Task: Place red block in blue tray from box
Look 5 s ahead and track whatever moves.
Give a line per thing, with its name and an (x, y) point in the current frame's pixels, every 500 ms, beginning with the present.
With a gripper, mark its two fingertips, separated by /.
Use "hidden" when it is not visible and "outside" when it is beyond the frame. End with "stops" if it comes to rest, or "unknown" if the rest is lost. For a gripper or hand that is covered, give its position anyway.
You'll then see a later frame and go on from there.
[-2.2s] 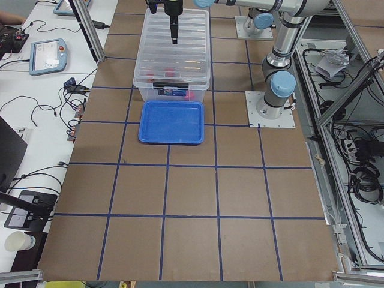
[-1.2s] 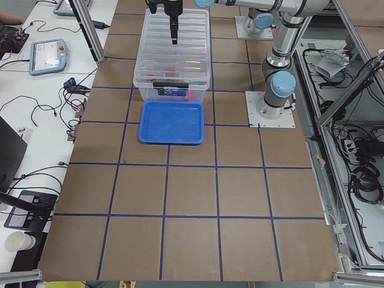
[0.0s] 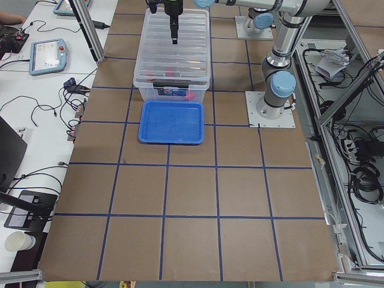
clear plastic box lid: (173, 45) (174, 43) (174, 40) (175, 35) (175, 30) (176, 27) stops
robot's left gripper: (175, 45)/(175, 33) (175, 45)/(175, 33) (175, 45)/(175, 33) (175, 45)/(175, 33) (174, 43)/(174, 31) (170, 42)/(170, 30) (169, 45)/(170, 33) (166, 57)/(167, 45) (167, 69)/(169, 57) (170, 75)/(171, 63) (171, 81)/(173, 69)
robot's right gripper: (173, 14)/(173, 6) (174, 13)/(174, 5) (175, 11)/(175, 2) (174, 6)/outside (174, 2)/outside outside outside outside outside stops

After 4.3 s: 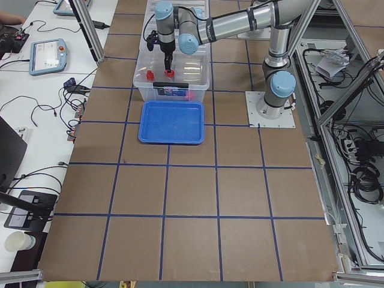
red block: hidden hidden hidden hidden hidden hidden hidden (165, 73) (165, 80) (164, 95) (164, 109)
robot's left gripper: (169, 73)/(171, 61) (171, 79)/(172, 67) (172, 84)/(173, 72) (173, 88)/(173, 76) (172, 93)/(172, 82) (172, 95)/(172, 85) (174, 93)/(174, 89) (170, 84)/(170, 79) (167, 69)/(167, 64) (166, 85)/(166, 79) (170, 119)/(170, 114)

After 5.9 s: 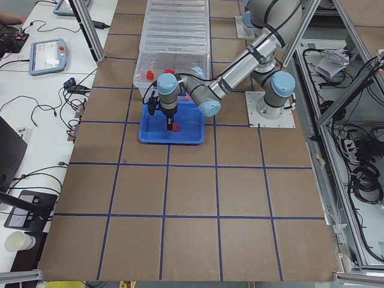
clear plastic box lid: (176, 25) (176, 27) (175, 33) (174, 39) (174, 42) (174, 44) stops
robot's left gripper: (171, 129)/(171, 116) (167, 114)/(167, 98) (168, 75)/(168, 61) (174, 52)/(174, 40) (176, 48)/(175, 36) stops
robot's right gripper: outside outside (178, 2)/outside (177, 8)/outside (177, 11)/(177, 3) (174, 7)/outside outside stops

